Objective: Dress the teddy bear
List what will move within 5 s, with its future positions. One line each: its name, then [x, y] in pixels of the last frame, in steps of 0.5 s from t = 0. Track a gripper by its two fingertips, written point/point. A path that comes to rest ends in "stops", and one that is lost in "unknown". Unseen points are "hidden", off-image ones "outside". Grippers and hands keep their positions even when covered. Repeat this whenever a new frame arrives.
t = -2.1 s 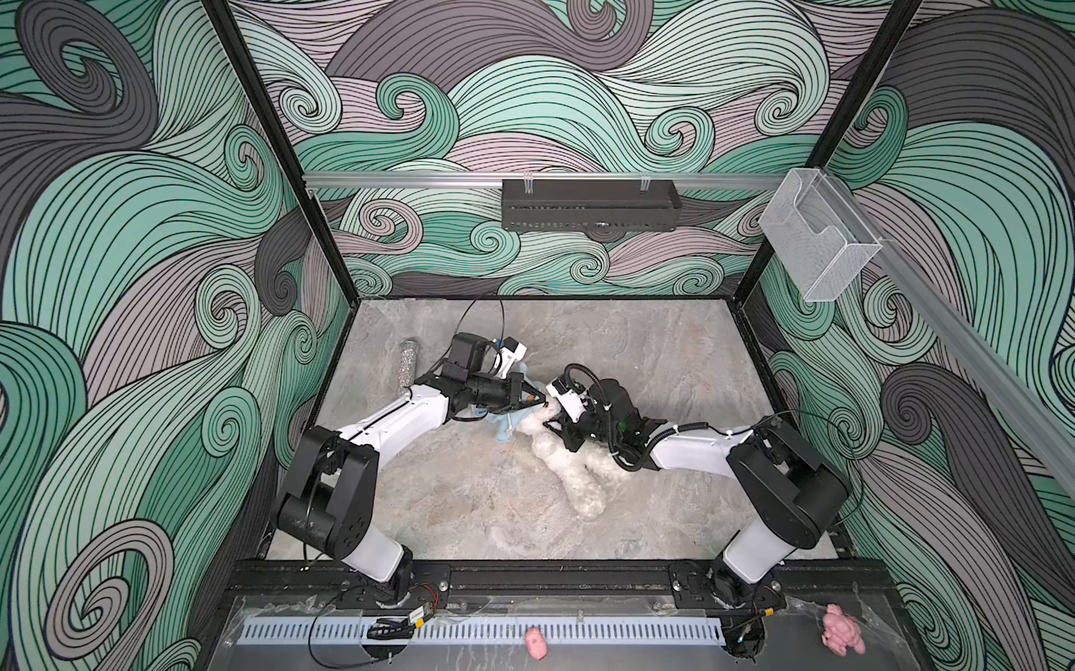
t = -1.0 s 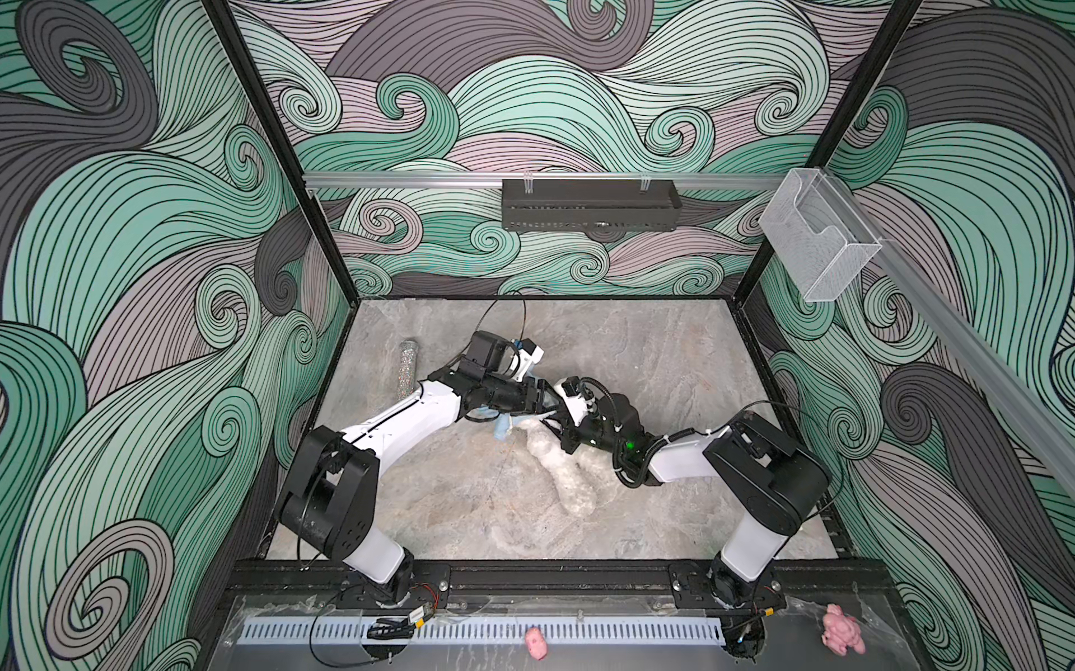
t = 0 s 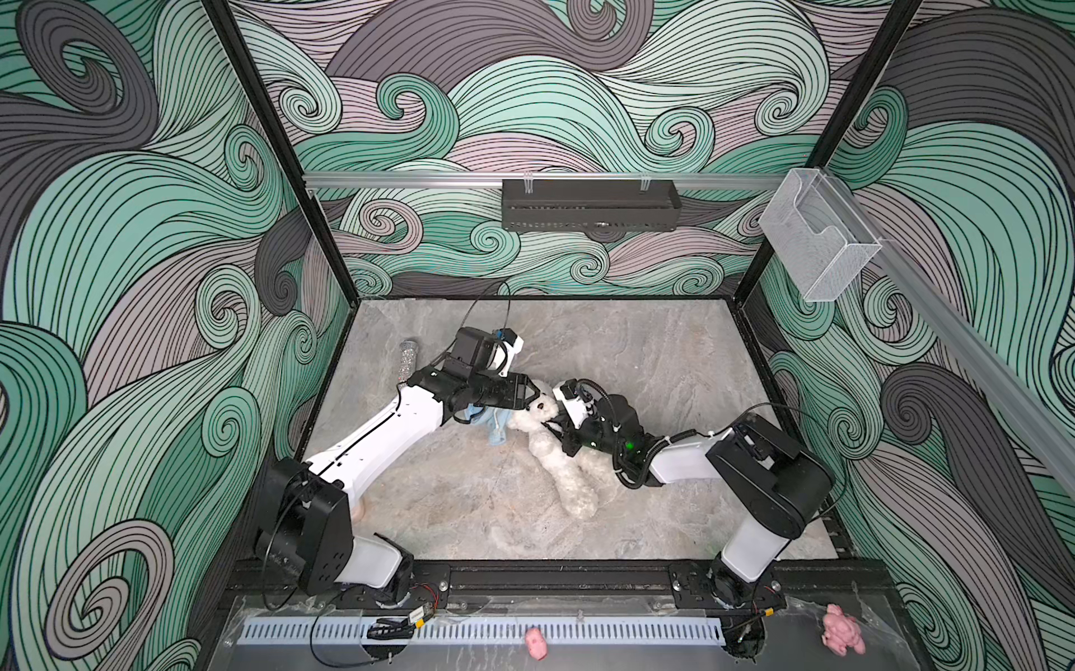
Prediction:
white teddy bear: [568, 450] [581, 448] [598, 442] [576, 454] stops
light blue hoodie: [495, 413] [504, 424] [518, 420] [515, 422] [513, 417] [517, 415] [520, 414] [517, 414] [517, 414] [522, 409] [526, 409]
robot's left gripper: [523, 392]/[537, 393] [528, 399]/[529, 399] [538, 399]/[539, 399] [540, 401]/[540, 401] [552, 404]/[552, 403] [568, 406]/[568, 406] [559, 412]/[573, 409] [540, 398]/[563, 399] [521, 383]/[544, 386] [509, 398]/[515, 398] [526, 404]/[536, 403]
robot's right gripper: [542, 421]/[544, 419] [569, 424]/[571, 422] [586, 415]/[588, 414] [563, 428]/[565, 427] [540, 439]/[541, 437] [544, 425]/[545, 424] stops

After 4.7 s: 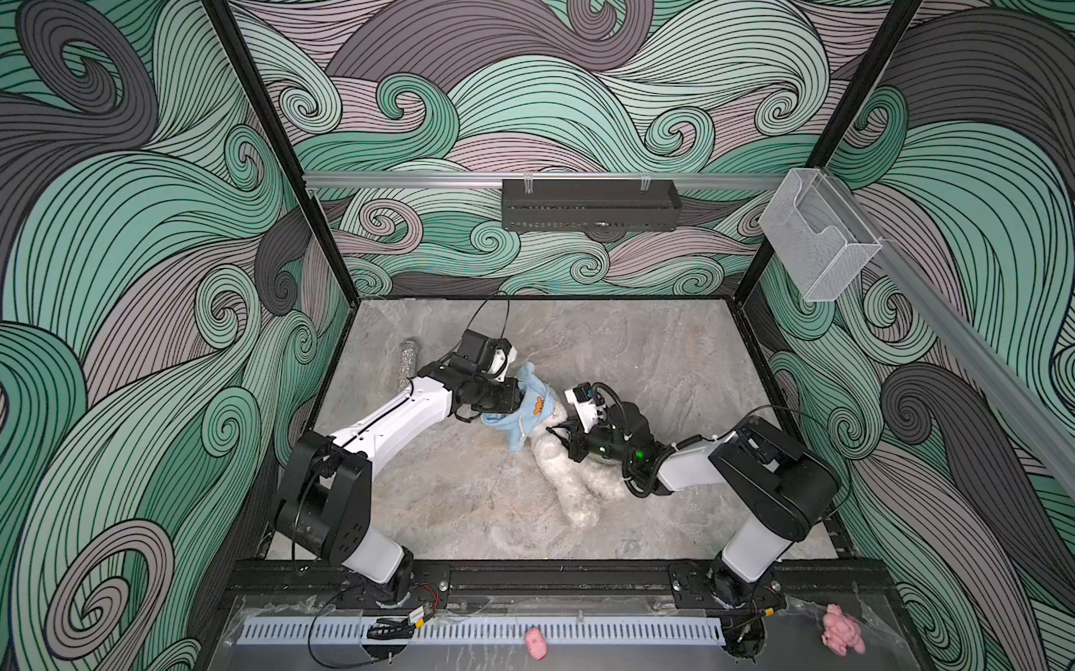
white teddy bear: [569, 456] [573, 458] [576, 456] [578, 455] [578, 455] [579, 455] [581, 451] [583, 444] [585, 438] stops
robot's left gripper: [519, 403]/[526, 403] [528, 405]/[540, 404] [532, 419]/[547, 414] [528, 424]/[543, 417] [520, 423]/[531, 417] [533, 427]/[548, 420] [546, 424]/[556, 419] [549, 416]/[550, 415] stops
robot's right gripper: [548, 426]/[549, 425] [549, 431]/[551, 430] [551, 435]/[553, 434] [552, 436]/[553, 434] [552, 434]/[553, 432] [551, 437]/[552, 435] [553, 433]/[554, 431] [558, 419]/[562, 413] [572, 419]/[594, 398] [549, 388]/[560, 385] [546, 394]/[550, 394]

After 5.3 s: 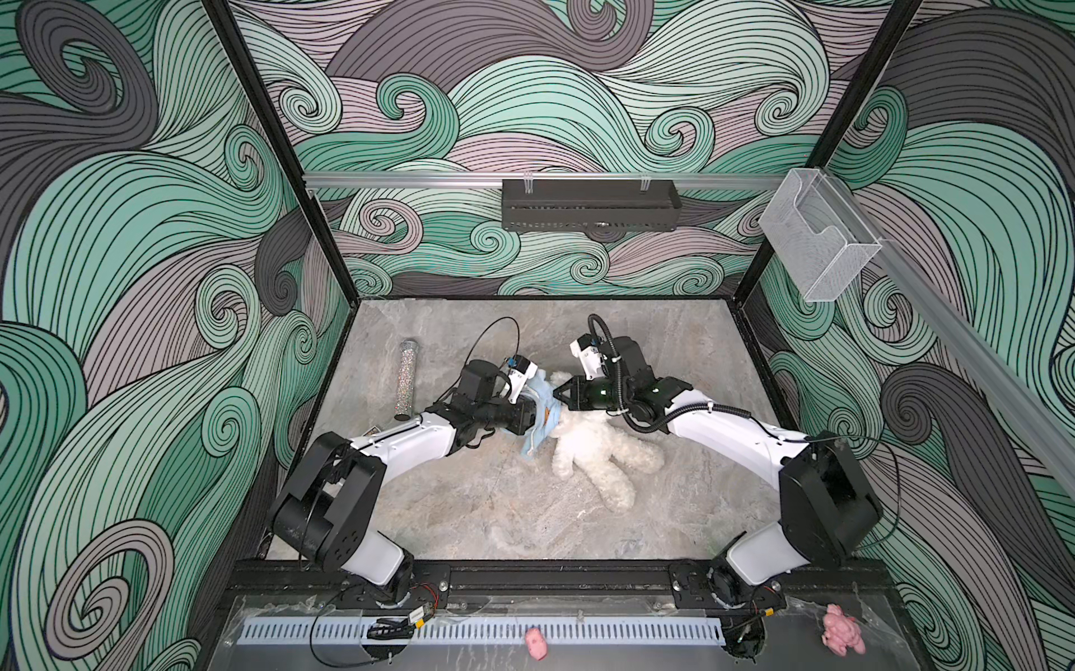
white teddy bear: [590, 438] [590, 443] [580, 455] [574, 452] [571, 449] [566, 451] [568, 449] [575, 444] [578, 440] stops
light blue hoodie: [539, 413] [553, 406] [553, 410] [540, 408] [529, 416] [525, 429] [524, 428] [533, 421] stops
robot's left gripper: [546, 412]/[547, 412] [549, 414]/[549, 414] [544, 413]/[545, 413] [532, 411]/[533, 411] [525, 426]/[527, 425] [521, 438]/[531, 431] [521, 440]/[535, 428] [538, 431]/[546, 425] [543, 426]/[544, 426] [547, 421]/[547, 420] [546, 418]/[547, 418]
robot's right gripper: [557, 393]/[558, 393] [585, 390]/[585, 390] [585, 404]/[585, 404] [569, 397]/[581, 394] [555, 432]/[564, 429] [557, 438]/[559, 435] [557, 437]/[559, 435] [556, 434]/[557, 432] [566, 424]/[576, 413] [558, 439]/[560, 437] [543, 441]/[549, 437]

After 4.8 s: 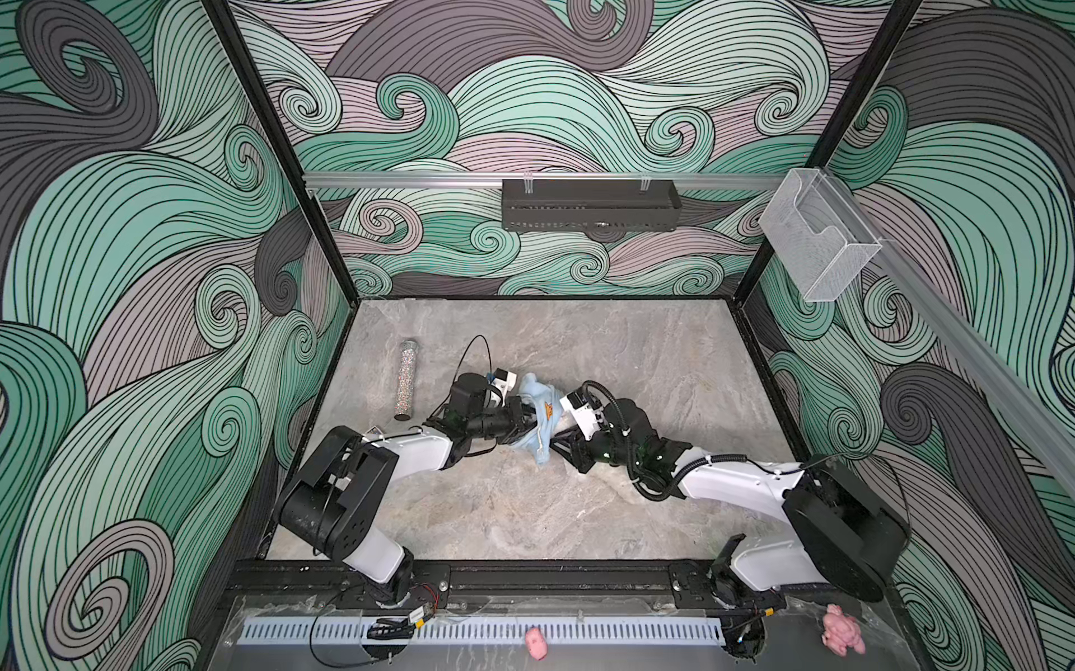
white teddy bear: [581, 434] [582, 432] [583, 429] [581, 423] [580, 417] [582, 419] [584, 422] [586, 424] [595, 428] [603, 434] [600, 439]
light blue hoodie: [537, 416] [539, 415] [541, 415] [542, 416] [544, 417] [547, 419] [550, 421] [552, 421] [566, 418] [577, 417] [568, 427]
robot's right gripper: [548, 443]/[553, 439] [540, 439]/[543, 436] [573, 425]/[573, 425] [592, 420]/[593, 420] [583, 433]/[591, 429] [570, 401]/[581, 395] [561, 405]/[565, 402] [557, 403]/[558, 403] [592, 385]/[592, 385] [609, 394]/[609, 394] [603, 398]/[612, 396]

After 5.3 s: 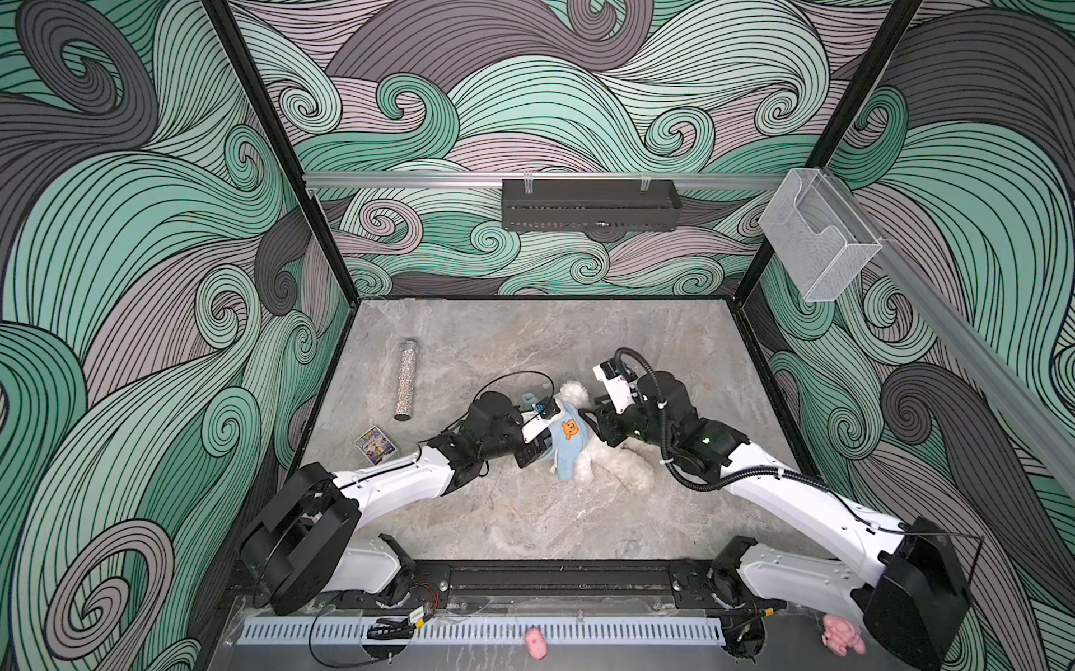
white teddy bear: [598, 440] [598, 441] [598, 441] [598, 442] [598, 443] [598, 443] [600, 442] [602, 451] [593, 466] [569, 454] [563, 435]
light blue hoodie: [563, 433] [561, 436] [563, 433] [562, 434] [561, 436] [561, 435] [564, 430] [572, 421] [571, 418] [554, 403] [532, 397]
robot's left gripper: [557, 429]/[557, 430] [556, 431]/[557, 431] [556, 431]/[557, 431] [556, 433]/[556, 434] [555, 434]/[556, 434] [555, 434]/[556, 435] [560, 432]/[560, 433] [561, 434]/[561, 435] [551, 421]/[552, 422] [527, 402]/[528, 402] [518, 400]/[519, 400]
robot's right gripper: [580, 411]/[594, 402] [563, 409]/[574, 400] [573, 394]/[576, 392] [570, 394]/[577, 390] [564, 406]/[571, 401] [565, 406]/[567, 405] [574, 392]/[574, 391] [592, 396]/[592, 396] [606, 409]/[606, 409] [573, 404]/[574, 404] [564, 397]/[573, 395]

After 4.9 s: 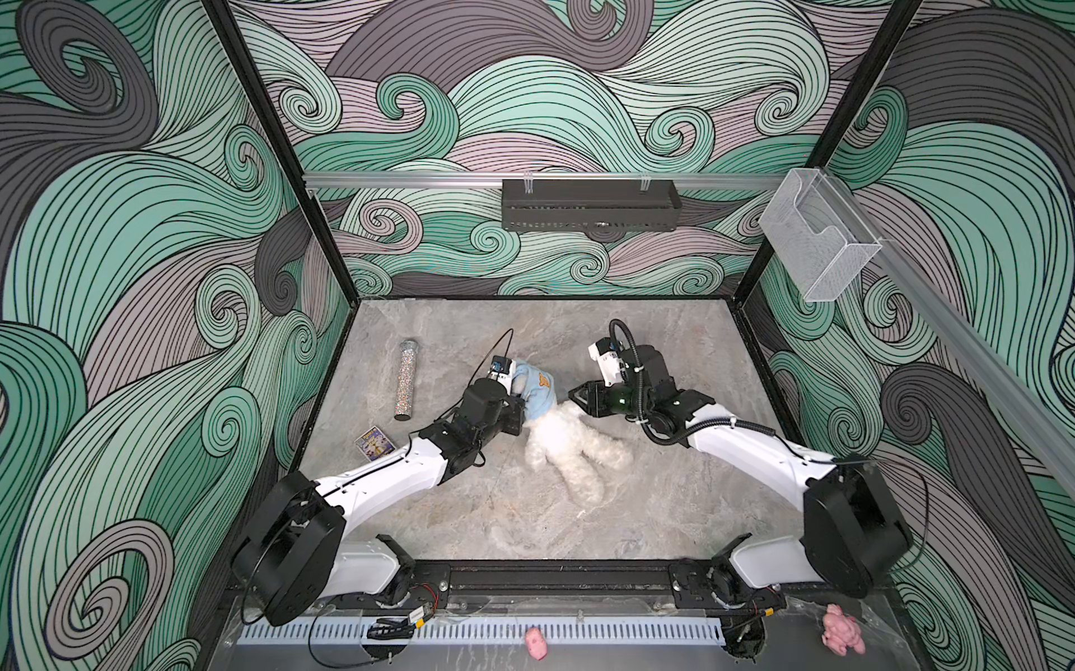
white teddy bear: [563, 436] [566, 431] [565, 430] [566, 426] [576, 424] [580, 423] stops
light blue hoodie: [534, 391] [526, 419] [523, 425] [529, 419] [537, 414] [543, 419] stops
robot's left gripper: [518, 397]/[518, 397] [519, 427]/[523, 426] [505, 428]/[515, 424] [518, 427]/[531, 419] [538, 420]/[538, 419] [543, 423]/[543, 423] [543, 427]/[543, 427] [539, 430]/[540, 430] [540, 429]/[540, 428] [539, 429]/[540, 429] [539, 420]/[539, 419]
robot's right gripper: [569, 395]/[578, 394] [574, 435]/[579, 433] [576, 435]/[577, 434] [575, 433]/[575, 433] [576, 429]/[582, 425] [569, 433]/[576, 428] [560, 436]/[567, 432] [554, 436]/[559, 433] [555, 435]/[559, 433] [552, 434]/[554, 433] [579, 433]/[579, 433]

